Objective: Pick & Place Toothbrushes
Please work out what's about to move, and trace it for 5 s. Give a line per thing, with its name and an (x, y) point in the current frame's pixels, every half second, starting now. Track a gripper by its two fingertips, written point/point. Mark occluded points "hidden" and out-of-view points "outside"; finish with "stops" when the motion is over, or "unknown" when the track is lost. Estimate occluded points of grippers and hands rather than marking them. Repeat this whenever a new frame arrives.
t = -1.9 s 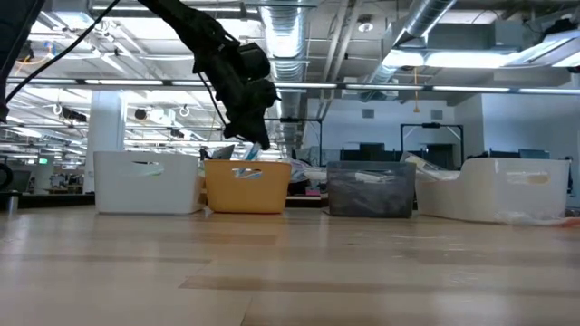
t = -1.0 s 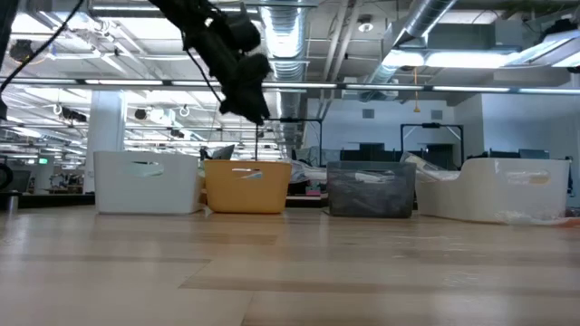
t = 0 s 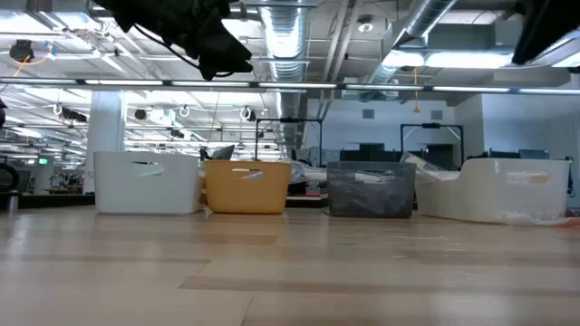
orange wrapped toothbrush: (554, 221) (554, 221) (554, 221) (554, 221) (554, 221) (554, 221) (554, 221) (554, 221) (555, 218) (545, 195) (524, 149)
robot's left gripper: (251, 67)/(250, 57) (251, 72)/(250, 61) (251, 72)/(250, 60) (251, 72)/(251, 60) (249, 79)/(248, 68) (246, 86)/(245, 75) stops
robot's right gripper: (522, 57)/(514, 61) (567, 162)/(556, 160) (561, 204)/(552, 200) (527, 204)/(521, 199) (517, 204)/(511, 200) (523, 208)/(515, 204) (521, 229)/(513, 224) (531, 234)/(529, 233) (529, 233)/(529, 233) (522, 203)/(522, 203) (515, 138)/(515, 138)

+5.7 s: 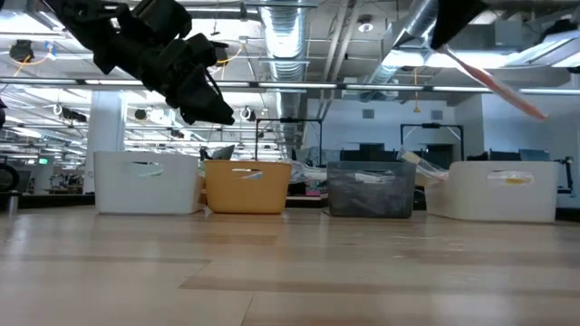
orange wrapped toothbrush: (495, 84) (499, 86) (482, 101) (498, 132) (493, 150) (496, 163) (498, 167) (501, 170) (503, 173) stops
robot's left gripper: (234, 120)/(232, 112) (228, 131)/(226, 125) (233, 124)/(231, 117) (234, 122)/(232, 115) (234, 121)/(232, 115) (234, 122)/(232, 115) (234, 122)/(232, 115) (234, 122)/(232, 115) (236, 113)/(234, 106) (218, 41)/(218, 40) (174, 0)/(174, 0)
robot's right gripper: (434, 48)/(434, 48) (463, 42)/(463, 42) (456, 59)/(456, 59) (462, 94)/(462, 94) (454, 118)/(454, 118) (455, 145)/(455, 145) (453, 151)/(454, 151) (448, 151)/(460, 152) (448, 144)/(463, 147) (470, 137)/(470, 137) (448, 47)/(448, 47)

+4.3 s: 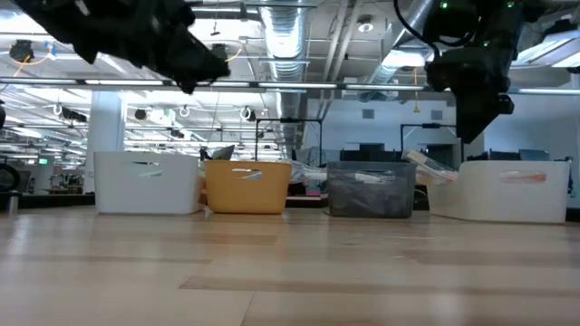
robot's left gripper: (230, 75)/(228, 69) (191, 30)/(191, 30) (164, 8)/(164, 8) (145, 37)/(145, 37) (132, 67)/(132, 67) (140, 54)/(140, 54) (154, 80)/(154, 80) (155, 118)/(155, 118) (152, 125)/(151, 125) (153, 91)/(152, 91) (148, 62)/(148, 62)
robot's right gripper: (459, 139)/(465, 144) (451, 89)/(451, 89) (446, 46)/(446, 47) (463, 66)/(463, 66) (470, 71)/(470, 71) (468, 80)/(468, 80) stops

